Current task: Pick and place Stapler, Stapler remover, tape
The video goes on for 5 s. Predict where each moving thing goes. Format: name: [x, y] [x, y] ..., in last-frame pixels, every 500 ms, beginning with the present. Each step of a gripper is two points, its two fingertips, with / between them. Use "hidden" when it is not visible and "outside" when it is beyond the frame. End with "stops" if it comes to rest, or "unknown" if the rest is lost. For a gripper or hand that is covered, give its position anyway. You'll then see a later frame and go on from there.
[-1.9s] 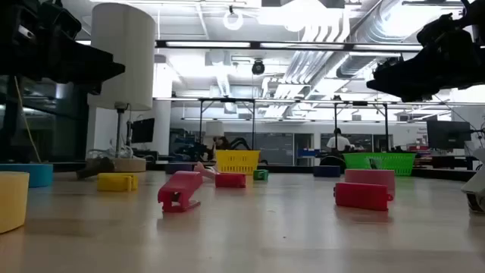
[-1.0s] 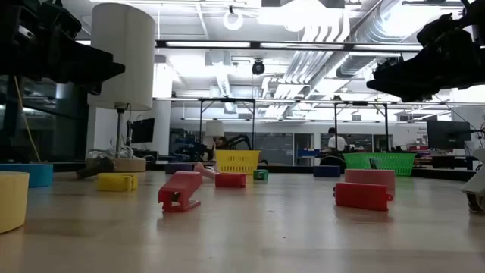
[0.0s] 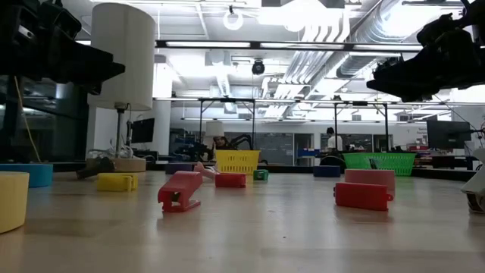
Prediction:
robot's right gripper: [373, 79]/[367, 87] [368, 76]/[366, 82] [367, 79]/[374, 92] [355, 79]/[367, 90] [325, 107]/[341, 116] [305, 130]/[319, 136] [310, 162]/[325, 165] [312, 168]/[327, 169] [316, 169]/[324, 169] [316, 171]/[323, 171] [319, 172]/[325, 171]

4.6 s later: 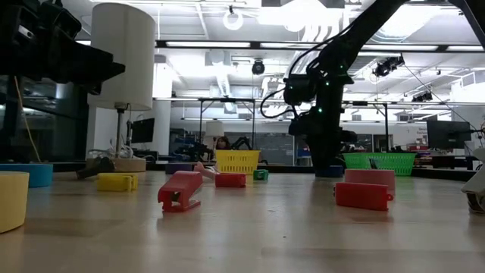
dark blue tape roll: [329, 171] [331, 168] [333, 164] [336, 160] [381, 117] [463, 87] hidden hidden hidden hidden hidden
robot's right gripper: [317, 172]/[323, 171] [320, 172]/[324, 171] [324, 172]/[326, 172] [331, 159]/[332, 159] [370, 117]/[372, 117] [453, 83]/[456, 83] outside outside outside outside outside

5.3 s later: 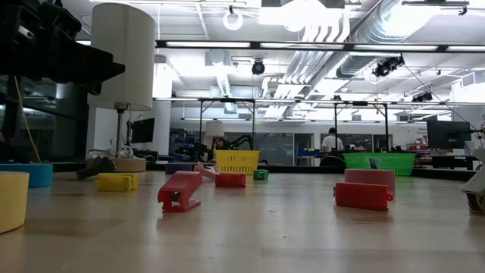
pink tape roll: [370, 183] [370, 183] [370, 183] [370, 183] [370, 183] [370, 183] [374, 182] [384, 182] [403, 171] [453, 121] hidden
robot's right gripper: outside outside outside [462, 80]/outside [372, 107]/[394, 109] [371, 141]/[398, 137] [376, 155]/[398, 148] [391, 184]/[413, 177] [414, 188]/[418, 187] [443, 144]/[447, 144] outside

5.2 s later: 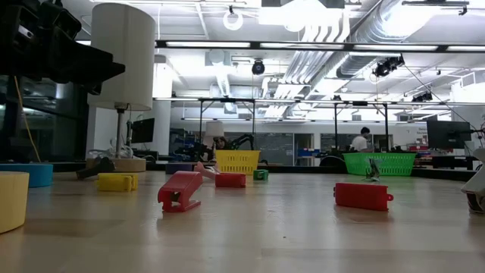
robot's right gripper: outside outside outside outside outside outside [468, 92]/[478, 104] [415, 115]/[411, 114] [415, 153]/[400, 142] [385, 158]/[371, 149] [385, 163]/[368, 157]

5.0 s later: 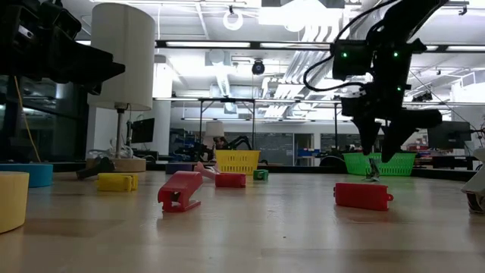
pale green staple remover: [372, 170] [372, 170] [371, 170] [368, 169] [363, 169] [358, 159] [359, 139] [370, 140] [373, 153] [373, 162] hidden
robot's right gripper: [385, 163]/[368, 157] [384, 171]/[367, 165] [378, 170]/[367, 166] [367, 167]/[363, 166] [360, 165]/[360, 165] [357, 157]/[357, 157] [360, 130]/[360, 130] [377, 130]/[377, 130] [370, 144]/[370, 144] [370, 149]/[372, 148] [359, 140]/[367, 140]

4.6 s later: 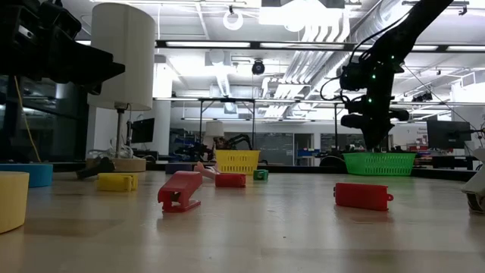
robot's right gripper: [370, 149]/[374, 148] [356, 134]/[364, 135] [344, 104]/[347, 108] [352, 91]/[351, 98] [368, 64]/[361, 75] [400, 94]/[385, 105] [440, 123]/[404, 139] outside/[445, 168] outside/[468, 189] outside outside

